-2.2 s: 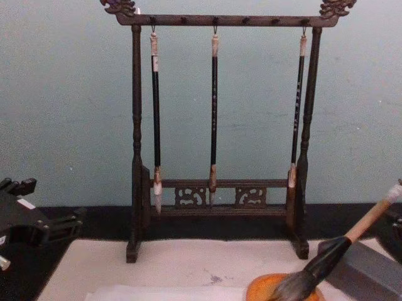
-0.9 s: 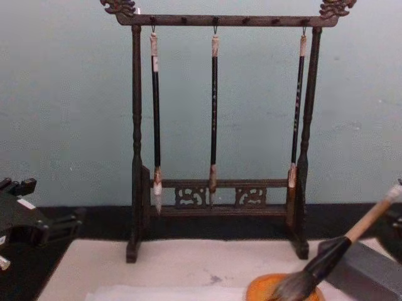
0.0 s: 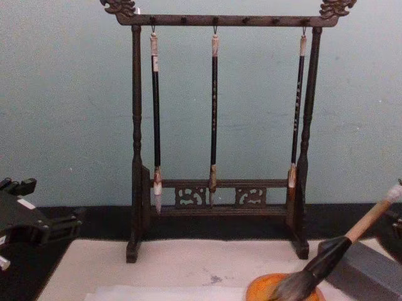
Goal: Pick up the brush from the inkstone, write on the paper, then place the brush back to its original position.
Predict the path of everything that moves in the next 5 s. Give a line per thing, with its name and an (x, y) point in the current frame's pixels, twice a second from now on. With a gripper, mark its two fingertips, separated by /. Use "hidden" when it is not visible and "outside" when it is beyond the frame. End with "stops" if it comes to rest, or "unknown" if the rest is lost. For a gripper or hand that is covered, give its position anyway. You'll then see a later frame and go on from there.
large calligraphy brush: (330, 253) (330, 253) (330, 253) (330, 253) (330, 253) (330, 253) (330, 253) (330, 253) (330, 253) (330, 253) (316, 221)
right gripper: (396, 226)/(388, 212) (397, 224)/(389, 212) outside outside outside (367, 183)/(385, 214) (358, 179)/(379, 213) (360, 183)/(378, 213) (363, 188)/(376, 208) (366, 193)/(373, 202) (342, 150)/(349, 159)

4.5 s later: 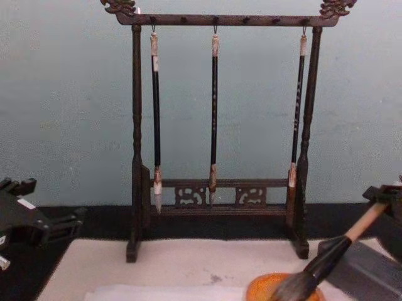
large calligraphy brush: (330, 253) (316, 221) (301, 190) (260, 184) (224, 205) (220, 225) (227, 222) (208, 210) (196, 224) (201, 219) (206, 214)
right gripper: (366, 193)/(373, 202) (342, 150)/(349, 159) (318, 107)/(325, 115) (255, 93)/(264, 98) (203, 120)/(210, 121) (193, 143)/(204, 140) (201, 141)/(212, 138) (183, 128)/(195, 125) (171, 141)/(183, 139) (179, 135)/(191, 133) (187, 129)/(199, 128)

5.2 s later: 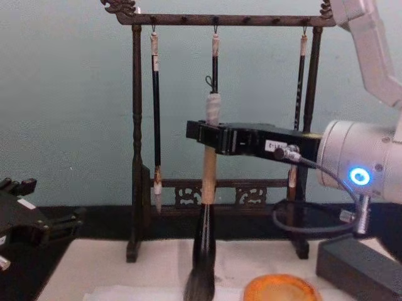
large calligraphy brush: (207, 214) (218, 221) (222, 217) (225, 197) (274, 182) (319, 205) (335, 238) (334, 250) (331, 254) (328, 256) (326, 257)
right gripper: (188, 130)/(200, 128) (202, 140)/(212, 138) (207, 135)/(217, 135) (215, 111)/(224, 114) (287, 97)/(294, 106) (357, 131)/(362, 143) (380, 172)/(385, 185) (376, 190)/(382, 201) (371, 196)/(378, 205) (366, 199)/(373, 208) (363, 202)/(371, 211)

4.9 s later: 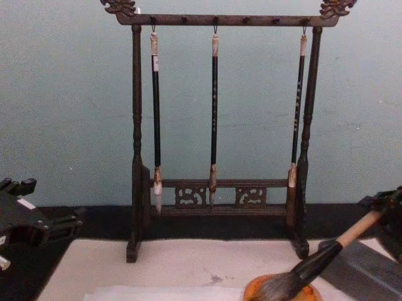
right gripper: (362, 202)/(370, 211) (366, 203)/(374, 213) (362, 198)/(377, 226) (361, 192)/(380, 224) (367, 189)/(387, 224) (389, 197)/(401, 224) (368, 192)/(401, 203) (363, 210)/(401, 201) (358, 228)/(401, 199) stops

